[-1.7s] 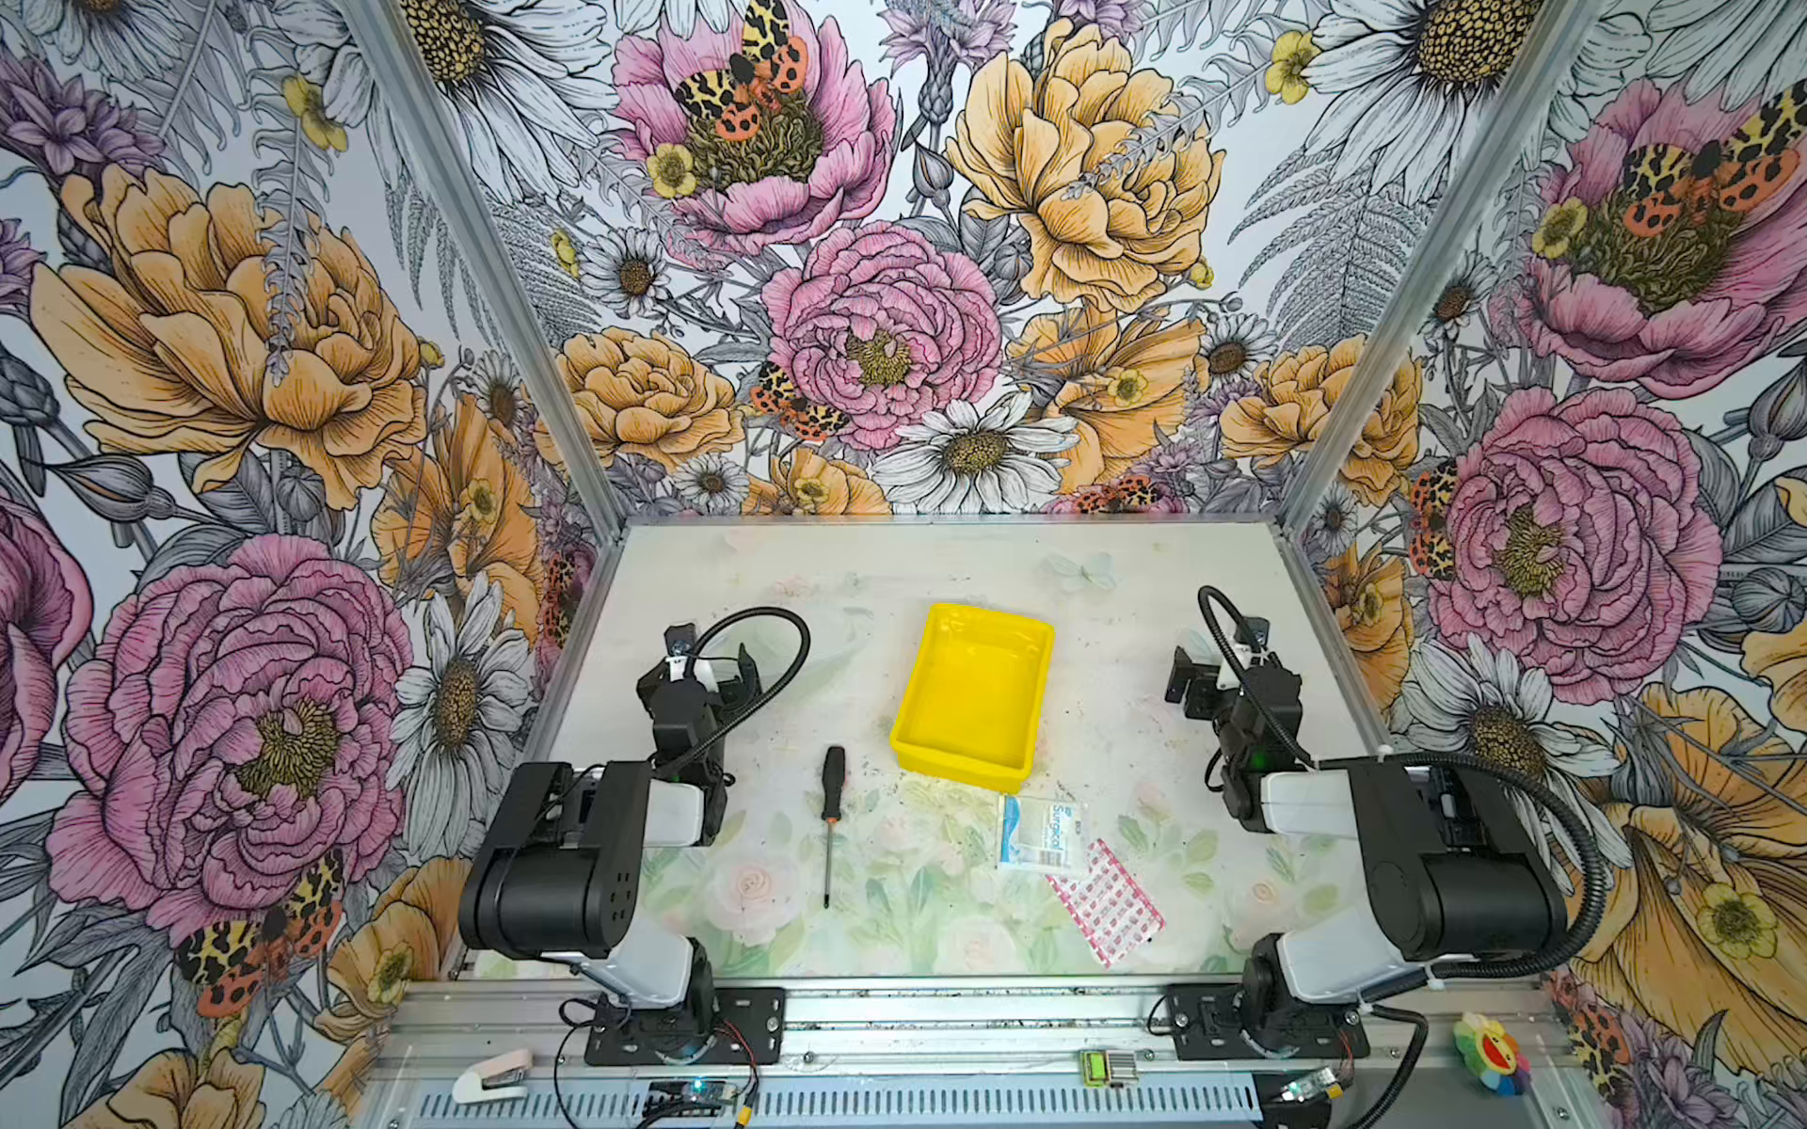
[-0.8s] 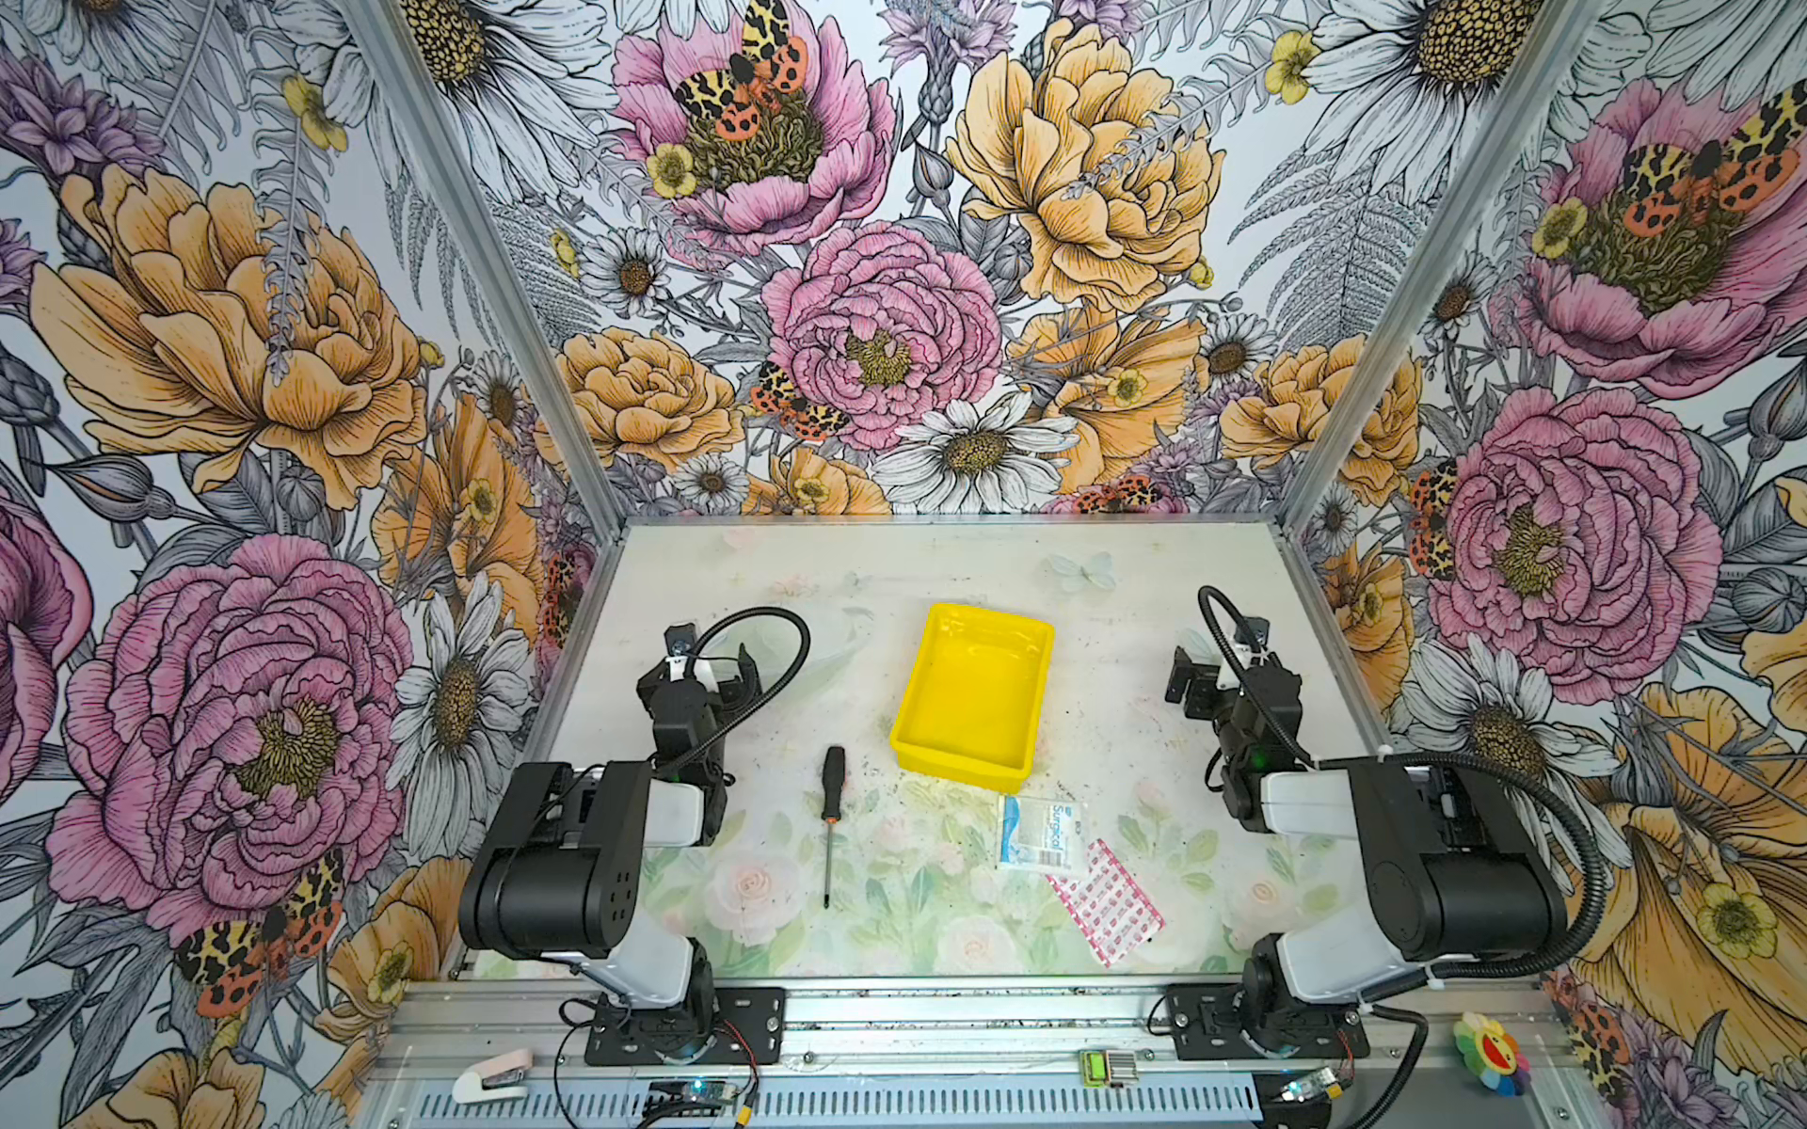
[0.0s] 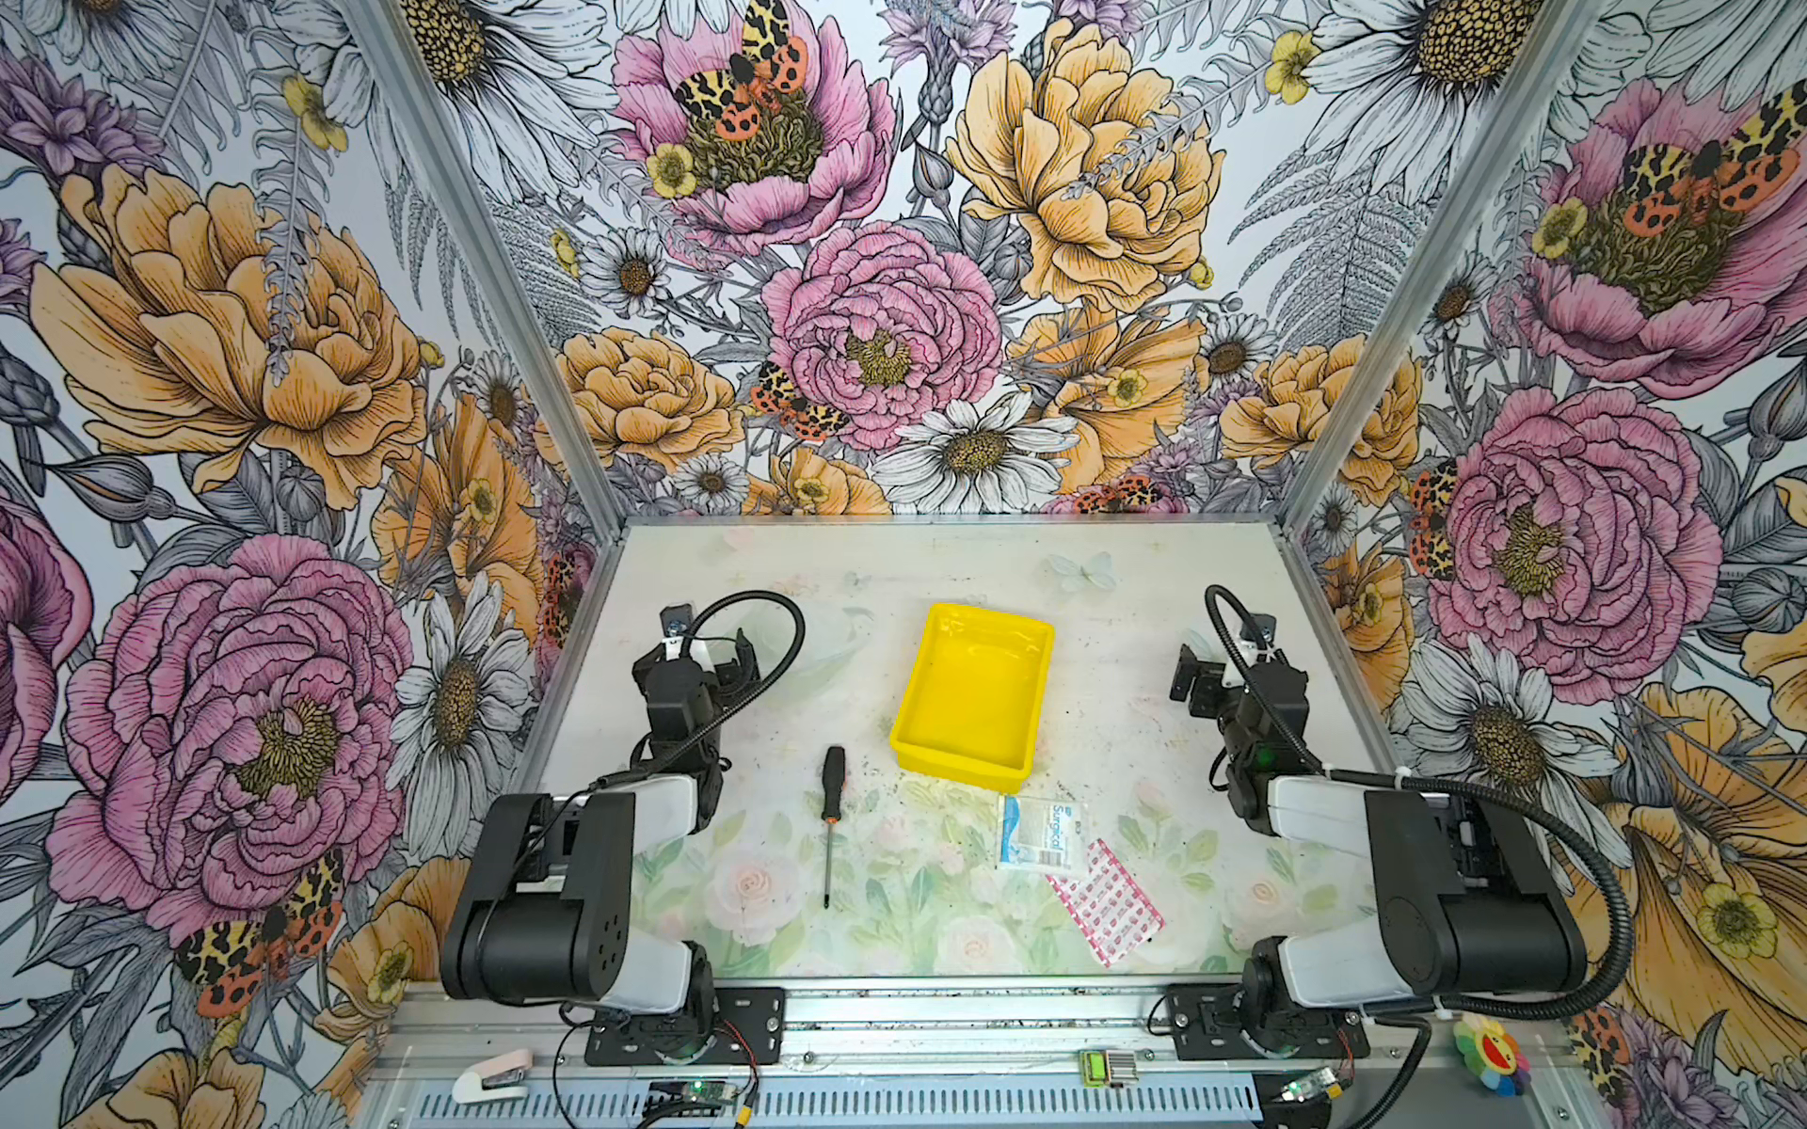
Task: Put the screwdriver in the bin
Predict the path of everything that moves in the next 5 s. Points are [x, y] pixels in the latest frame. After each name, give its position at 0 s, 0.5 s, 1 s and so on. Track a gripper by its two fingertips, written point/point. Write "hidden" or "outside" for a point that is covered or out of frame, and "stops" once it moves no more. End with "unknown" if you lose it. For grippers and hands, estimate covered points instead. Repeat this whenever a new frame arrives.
black-handled screwdriver: [830, 819] [830, 819] [830, 819] [830, 819] [830, 819] [830, 819] [830, 819] [833, 819] [841, 796] [863, 726] [921, 658]
left gripper: [681, 638]/[742, 632] [706, 656]/[768, 652] [734, 678]/[797, 675] [777, 722]/[838, 719] [794, 755]/[850, 752] [801, 777]/[858, 774] [807, 787]/[859, 786] [815, 786]/[852, 786] [827, 761]/[853, 761] [850, 689]/[876, 690] [913, 622]/[939, 625]
right gripper: [1183, 646]/[1237, 649] [1144, 649]/[1196, 648] [1097, 656]/[1148, 649] [1009, 694]/[1061, 676] [976, 749]/[1032, 724] [979, 785]/[1037, 756] [985, 793]/[1042, 765] [989, 791]/[1046, 762] [999, 780]/[1057, 755] [1016, 759]/[1076, 740] [1032, 742]/[1094, 728]

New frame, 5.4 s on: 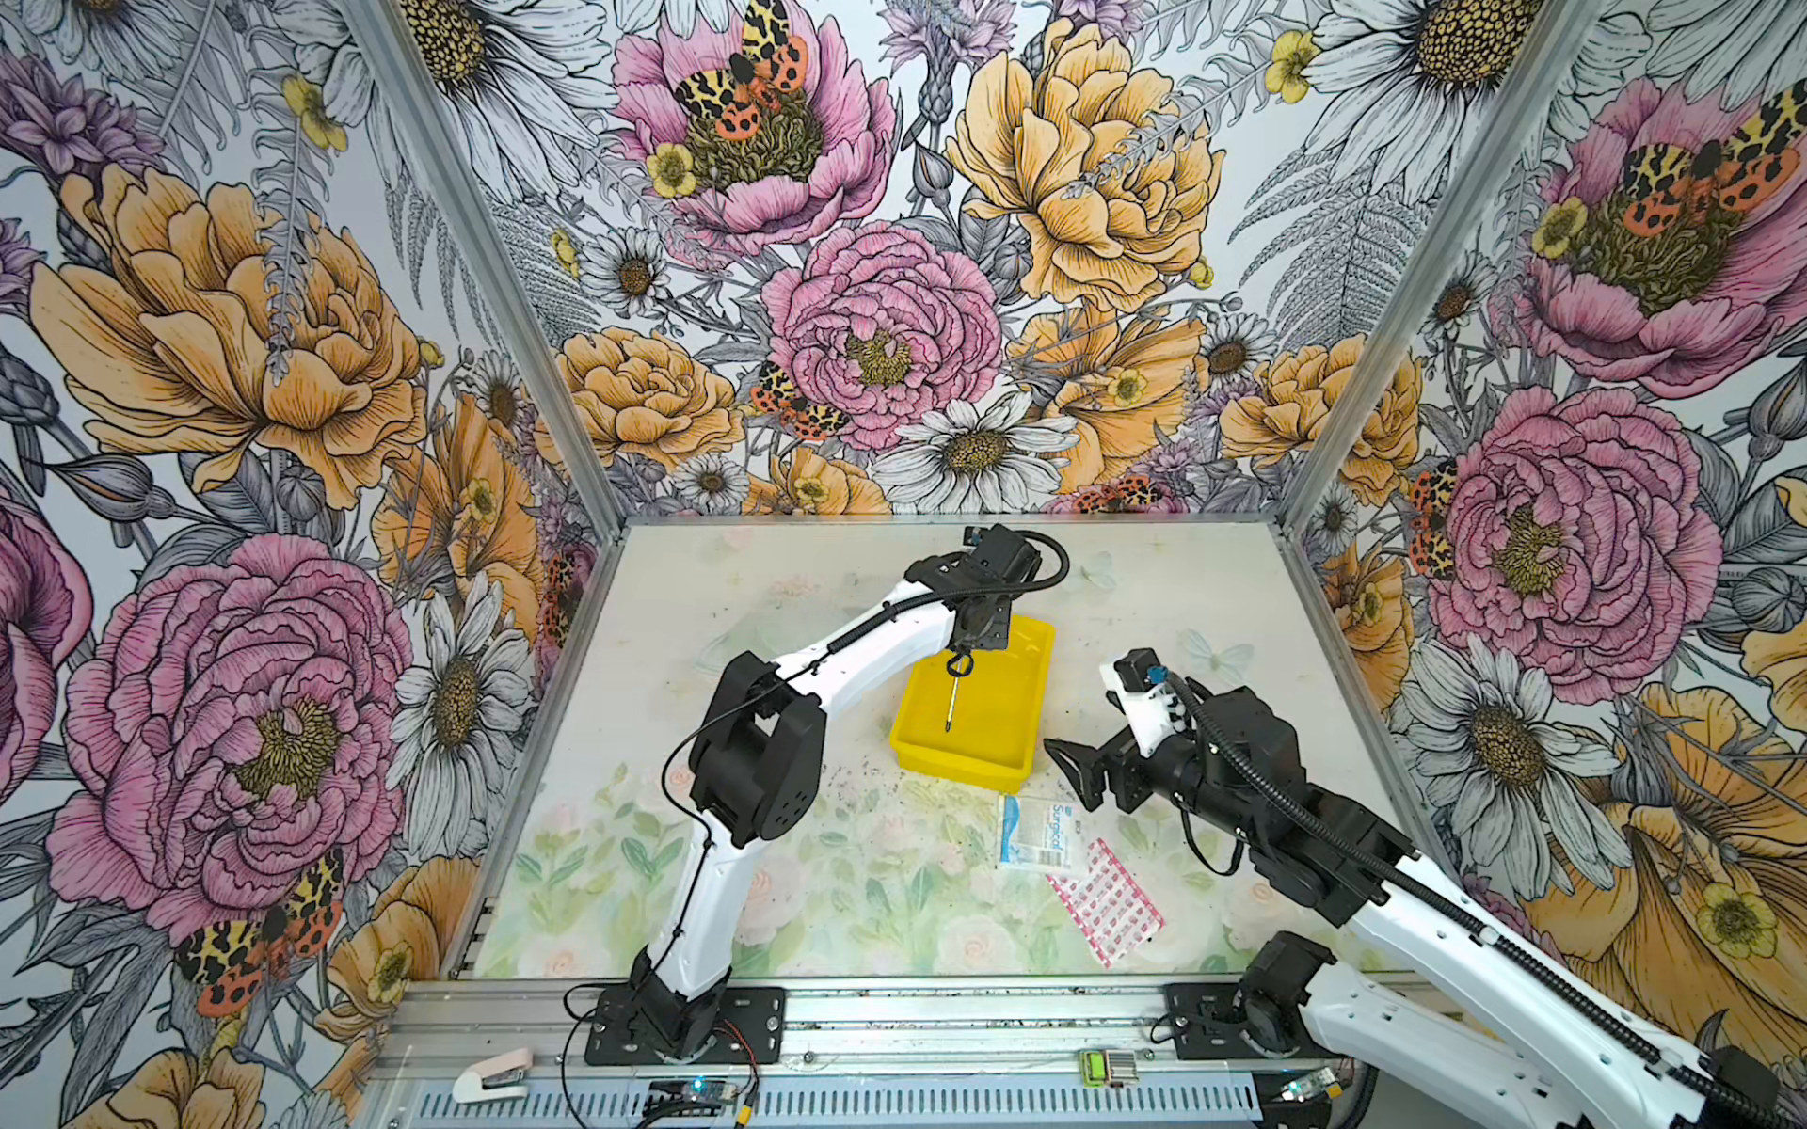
left gripper: [954, 629]/[980, 632] [960, 656]/[985, 659] [960, 667]/[985, 670] [960, 669]/[985, 672] [957, 669]/[990, 673] [950, 662]/[999, 667] [933, 635]/[994, 640] [855, 651]/[915, 653] [755, 667]/[817, 666] [682, 679]/[745, 677] [659, 683]/[724, 680]
right gripper: [1042, 742]/[1104, 728] [1050, 734]/[1112, 723] [1053, 736]/[1115, 725] [1058, 734]/[1121, 723] [1065, 732]/[1127, 721] [1072, 725]/[1135, 718] [1093, 707]/[1154, 706] [1141, 679]/[1200, 684] [1162, 679]/[1222, 684] [1187, 688]/[1246, 691] [1197, 678]/[1253, 681]

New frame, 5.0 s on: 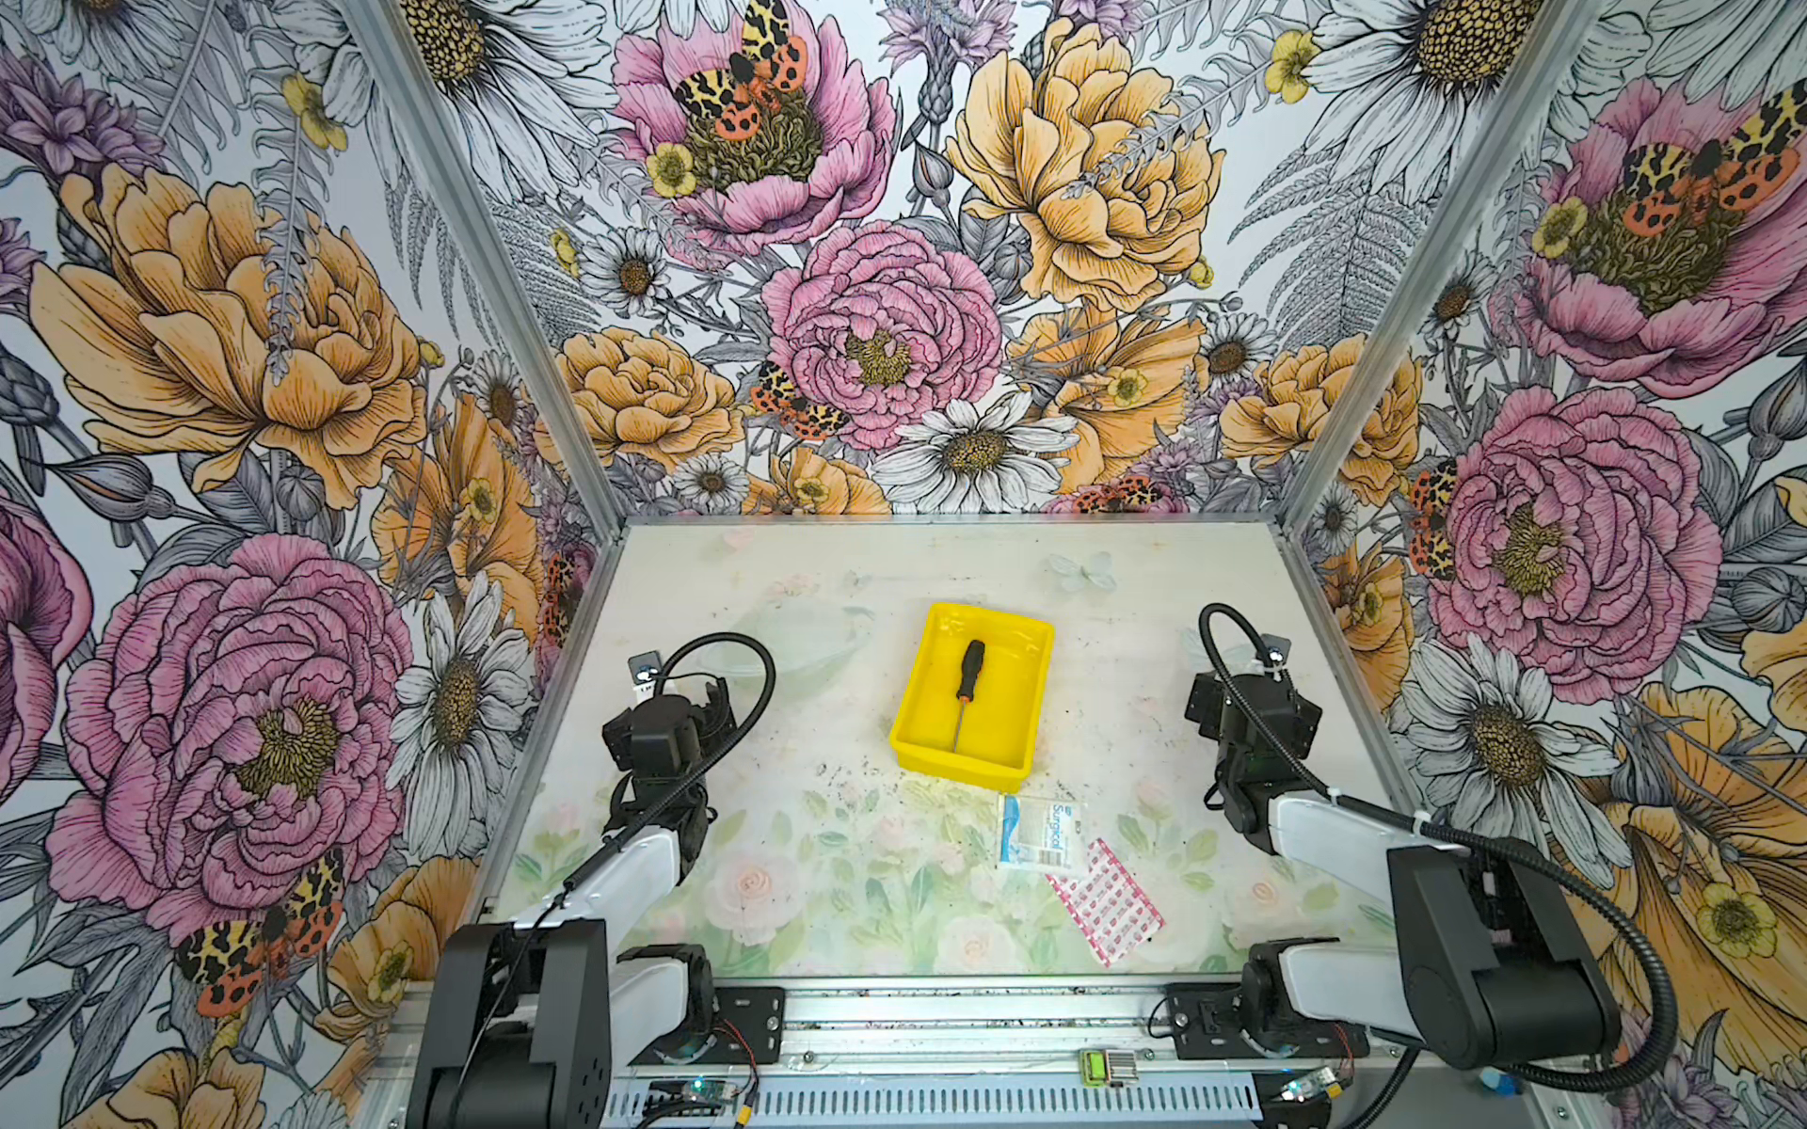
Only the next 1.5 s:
left gripper: [658, 683]/[723, 680] [661, 663]/[723, 658] [668, 656]/[730, 648] [680, 655]/[743, 646]
right gripper: [1197, 677]/[1254, 680] [1203, 646]/[1256, 649] [1186, 649]/[1240, 652] [1176, 649]/[1230, 652]

